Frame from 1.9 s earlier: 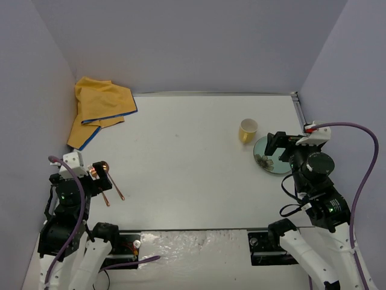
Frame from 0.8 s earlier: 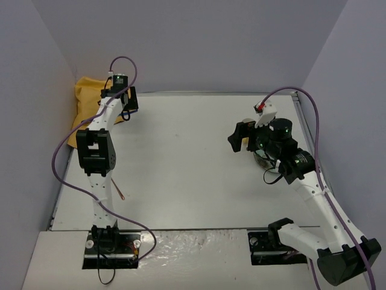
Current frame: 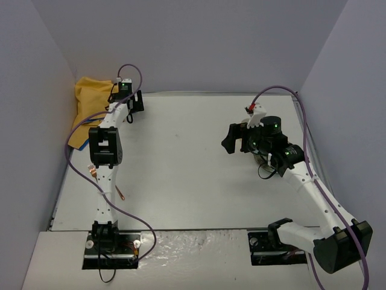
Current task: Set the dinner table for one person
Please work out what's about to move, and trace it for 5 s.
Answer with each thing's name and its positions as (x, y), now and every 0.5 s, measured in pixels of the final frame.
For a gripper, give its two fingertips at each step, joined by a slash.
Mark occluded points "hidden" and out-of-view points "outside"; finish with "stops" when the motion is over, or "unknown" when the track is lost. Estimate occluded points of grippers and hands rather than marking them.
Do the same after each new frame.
orange placemat with blue edge: (99, 109) (99, 109) (98, 109) (109, 116) (159, 138) (152, 141) (152, 145) (158, 146) (154, 144) (155, 141) (157, 134)
robot's left gripper: (125, 110)/(140, 108) (129, 110)/(138, 109) (130, 109)/(130, 109) (121, 66)/(121, 66) (177, 141)/(177, 141) (163, 155)/(163, 155) (153, 148)/(153, 148) (153, 128)/(153, 128) (155, 114)/(155, 114) (161, 108)/(161, 108) (168, 97)/(168, 97)
robot's right gripper: (222, 143)/(241, 139) (222, 144)/(240, 140) (222, 143)/(240, 140) (222, 141)/(240, 136) (225, 148)/(242, 144) (218, 162)/(235, 162) (203, 167)/(219, 166) (196, 174)/(211, 171) (190, 176)/(204, 171) (181, 176)/(194, 174) (179, 177)/(191, 177)

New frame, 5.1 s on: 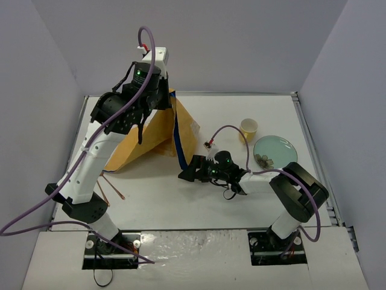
orange placemat with blue edge: (157, 133) (157, 134) (157, 134) (157, 134) (157, 134) (157, 136) (156, 132) (156, 119) (159, 112) (157, 107) (152, 105)
robot's left gripper: (168, 96)/(168, 96) (168, 94)/(168, 94) (168, 93)/(168, 93) (168, 94)/(168, 94) (168, 94)/(168, 94) (163, 95)/(163, 95) (142, 97)/(142, 97) (127, 88)/(127, 88) (110, 82)/(110, 82) (106, 69)/(106, 69) (89, 43)/(89, 43)
robot's right gripper: (179, 177)/(190, 176) (182, 171)/(195, 170) (180, 170)/(192, 168) (178, 166)/(188, 165) (179, 166)/(185, 165) (188, 160)/(188, 160) (216, 119)/(216, 119) (224, 83)/(224, 83) (232, 62)/(232, 62) (214, 43)/(214, 43) (207, 17)/(207, 17)

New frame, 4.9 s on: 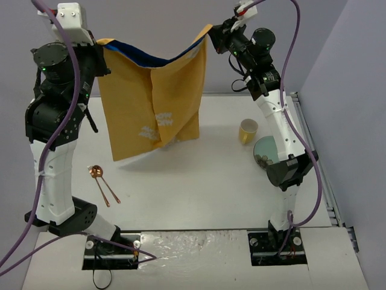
orange placemat with blue edge: (151, 97) (154, 127) (156, 147) (163, 158) (167, 164) (167, 164) (167, 164) (169, 163) stops
robot's left gripper: (99, 46)/(99, 46) (109, 104)/(109, 104) (157, 170)/(157, 170) (173, 189)/(181, 192) (172, 172)/(192, 177) (142, 129)/(158, 124) (150, 123)/(159, 121) (147, 118)/(155, 115) (143, 119)/(156, 115) (133, 134)/(146, 130) (135, 137)/(147, 134)
robot's right gripper: (206, 26)/(206, 26) (208, 70)/(208, 70) (226, 135)/(226, 135) (239, 148)/(245, 147) (230, 143)/(244, 143) (219, 157)/(228, 158) (220, 159)/(228, 161) (230, 158)/(237, 161) (225, 154)/(234, 155) (210, 176)/(218, 175) (208, 174)/(216, 174)

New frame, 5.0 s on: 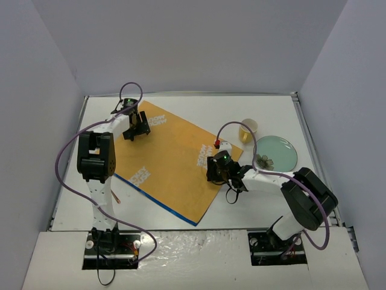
green flower plate: (275, 155) (275, 155) (275, 155) (275, 155) (275, 155) (275, 155) (274, 152) (274, 153) (280, 144) (261, 104) (184, 126)
robot's left gripper: (135, 137)/(147, 134) (134, 132)/(146, 128) (126, 121)/(142, 116) (102, 135)/(124, 128) (108, 170)/(130, 165) (119, 172)/(140, 170) (119, 171)/(140, 170) (118, 171)/(140, 170) (115, 163)/(138, 161) (115, 159)/(138, 157) (114, 163)/(136, 161)
robot's right gripper: (208, 174)/(216, 174) (208, 172)/(216, 172) (222, 148)/(239, 151) (260, 147)/(278, 159) (274, 161)/(286, 178) (276, 163)/(281, 179) (278, 156)/(279, 169) (278, 166)/(278, 166) (288, 159)/(288, 159) (278, 114)/(278, 114) (198, 135)/(198, 135)

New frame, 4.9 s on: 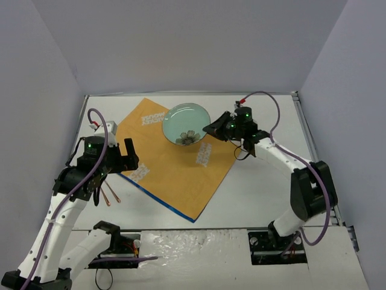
green flower plate: (186, 124) (167, 140) (163, 147) (164, 149) stops
yellow mug: hidden (248, 130) (248, 130) (248, 130) (248, 130) hidden hidden (248, 130) (248, 130) (234, 126) (226, 135)
robot's left gripper: (114, 162)/(137, 159) (111, 175)/(134, 172) stops
robot's right gripper: (204, 129)/(204, 129) (179, 145)/(179, 145) (178, 146)/(178, 146) (180, 153)/(181, 154) (190, 146)/(204, 149) (233, 137)/(250, 141) (240, 138)/(253, 141) (243, 136)/(247, 137) (246, 135)/(248, 136) (240, 129)/(242, 129) (226, 150)/(227, 150)

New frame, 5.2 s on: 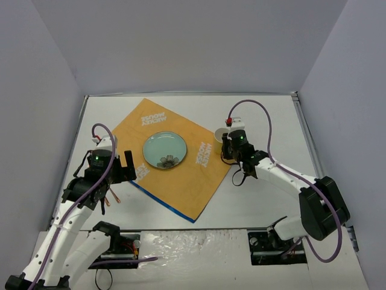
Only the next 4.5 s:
copper fork: (99, 184) (99, 184) (99, 184) (99, 184) (99, 184) (99, 184) (99, 184) (100, 184) (92, 185) (105, 151)
robot's left gripper: (110, 173)/(133, 170) (110, 173)/(133, 170) (110, 173)/(133, 170) (108, 177)/(130, 171) (100, 190)/(117, 178) (94, 189)/(102, 182) (96, 186)/(101, 182) (98, 181)/(98, 181) (89, 189)/(89, 189) (98, 143)/(98, 143)
robot's right gripper: (223, 148)/(225, 148) (223, 149)/(224, 149) (219, 151)/(230, 150) (223, 130)/(244, 129) (227, 132)/(247, 132) (216, 144)/(234, 141) (214, 148)/(233, 143) (216, 149)/(235, 144) (216, 150)/(235, 144) (216, 147)/(235, 141)

